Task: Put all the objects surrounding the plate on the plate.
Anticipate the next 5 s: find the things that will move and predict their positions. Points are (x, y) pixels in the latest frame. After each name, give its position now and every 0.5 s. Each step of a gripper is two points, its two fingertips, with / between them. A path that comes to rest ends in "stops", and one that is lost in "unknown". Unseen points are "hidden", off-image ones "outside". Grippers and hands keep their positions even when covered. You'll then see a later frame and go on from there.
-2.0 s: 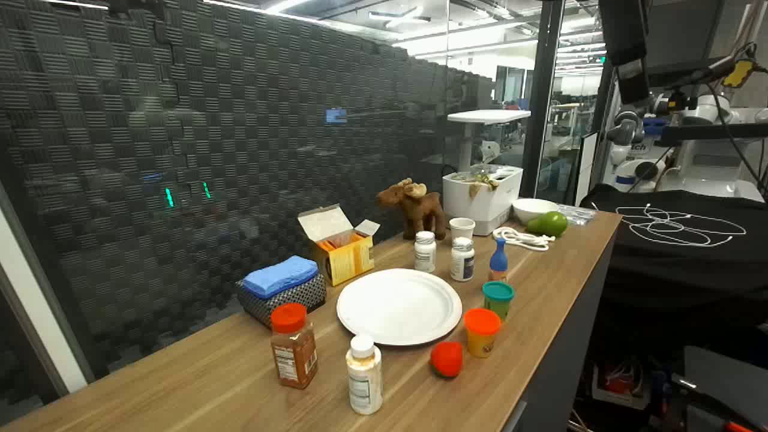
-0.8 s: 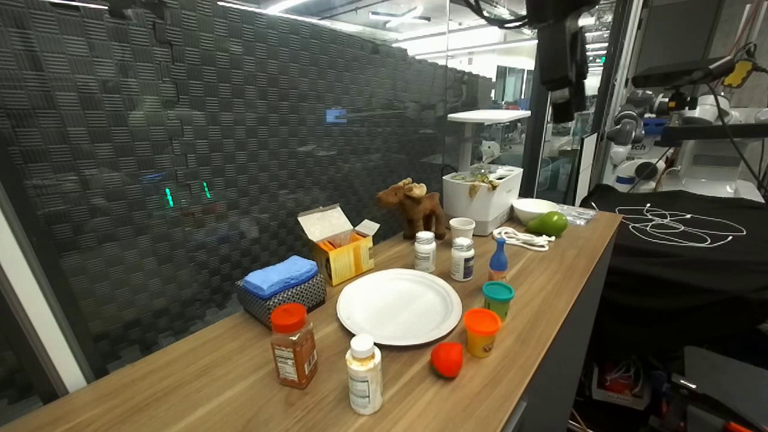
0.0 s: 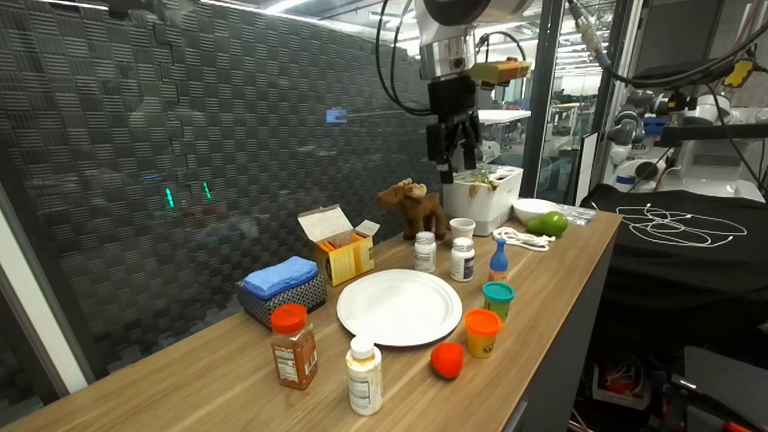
small white pill bottle: (425, 252) (425, 252) (425, 252) (425, 252) (425, 251) (426, 250) (412, 258) (398, 267) (383, 276) stops
gripper: (471, 170)/(450, 184) (457, 198)/(435, 213) (448, 215)/(426, 229) (443, 226)/(420, 240) (434, 231)/(417, 242) (431, 234)/(420, 241) (422, 217)/(410, 224) (397, 238)/(385, 248) (385, 254)/(373, 266) (385, 252)/(368, 268) (408, 205)/(381, 224)

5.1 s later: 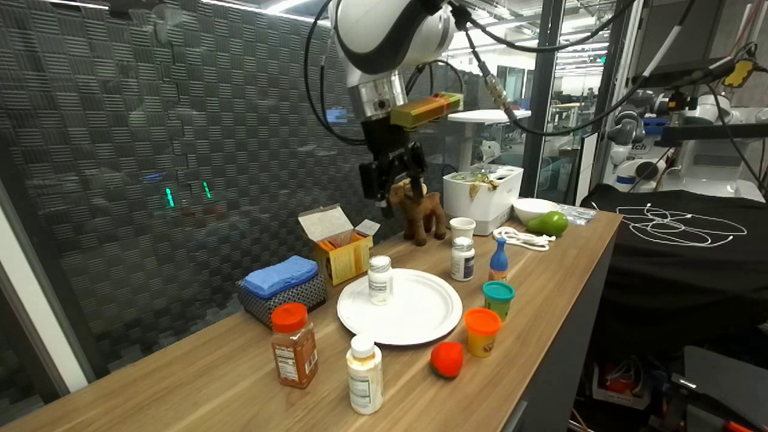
white bottle with blue label: (462, 259) (462, 259) (462, 259) (462, 259) (462, 259) (463, 259) (456, 257) (438, 253) (423, 253) (417, 266) (411, 274)
gripper: (420, 199)/(393, 218) (480, 204)/(455, 222) (488, 223)/(461, 239) (480, 233)/(453, 248) (477, 238)/(449, 253) (473, 242)/(457, 250) (471, 241)/(457, 248) (448, 223)/(435, 230) (431, 236)/(418, 244) (425, 247)/(412, 256) (416, 256)/(404, 266)

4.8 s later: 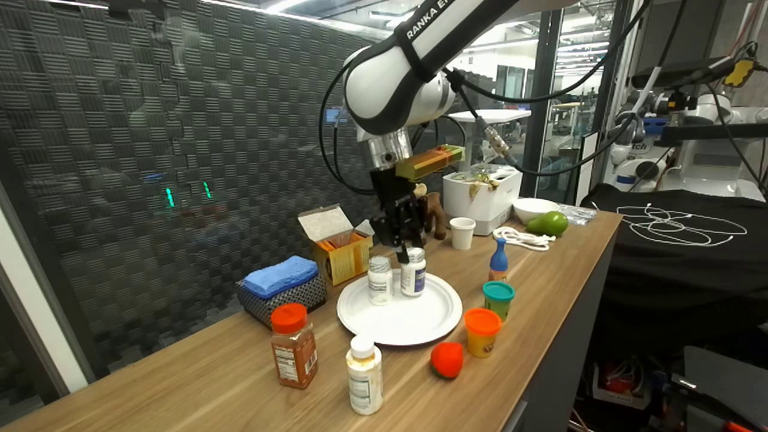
gripper: (420, 253)/(407, 263) (417, 254)/(399, 268) (412, 209)/(383, 225) (452, 161)/(421, 173) (463, 159)/(433, 170) (441, 181)/(405, 188) (396, 220)/(350, 227) (415, 227)/(366, 237) (470, 240)/(421, 248) (509, 258)/(458, 260) (523, 276)/(471, 278)

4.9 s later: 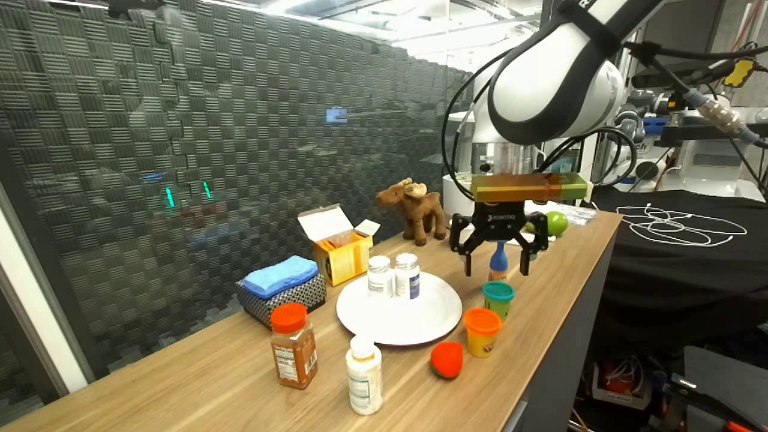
green tub with teal lid: (497, 301) (497, 301) (493, 298) (468, 286) (445, 276) (435, 287) (431, 292) stops
gripper: (523, 274)/(471, 276) (526, 294)/(476, 296) (512, 297)/(483, 297) (489, 269)/(460, 268) (458, 278)/(431, 279) (445, 293)/(419, 295) (446, 290)/(410, 294) (441, 280)/(395, 285) (454, 255)/(405, 259) (495, 259)/(443, 262) (514, 290)/(461, 296)

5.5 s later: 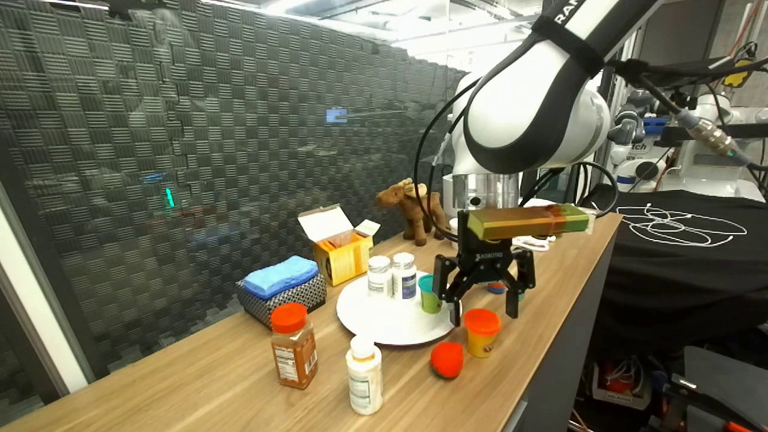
yellow tub with orange lid: (481, 332) (481, 332) (478, 330) (442, 318) (407, 307) (373, 304) (358, 295) stops
gripper: (511, 317)/(459, 325) (498, 320)/(452, 326) (492, 320)/(460, 324) (469, 286)/(438, 289) (422, 288)/(393, 292) (384, 295)/(357, 299) (369, 284)/(343, 286) (370, 284)/(344, 287) (376, 286)/(337, 292) (362, 282)/(311, 288) (351, 260)/(296, 264)

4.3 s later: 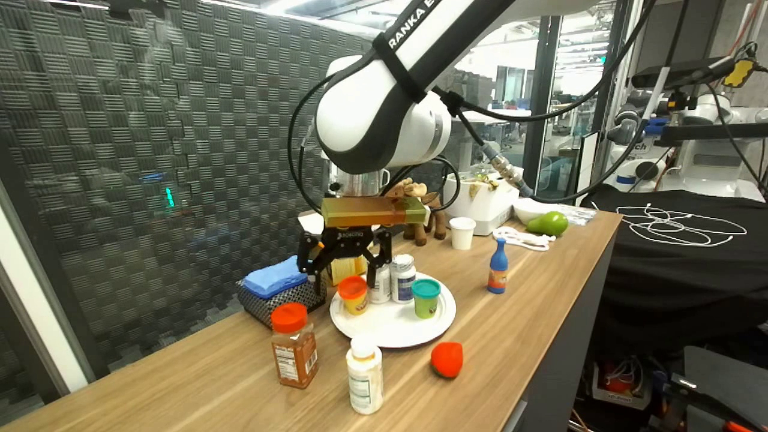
tall white bottle with yellowish label: (365, 376) (365, 376) (365, 376) (365, 376) (365, 376) (365, 376) (365, 376) (365, 376) (364, 340) (364, 296) (378, 291)
gripper: (369, 287)/(320, 294) (351, 265)/(298, 269) (369, 263)/(312, 270) (391, 266)/(332, 282) (395, 298)/(337, 322) (390, 315)/(332, 346) (381, 331)/(340, 354) (371, 340)/(352, 351) (363, 319)/(345, 328) (372, 268)/(355, 272) (390, 268)/(374, 272)

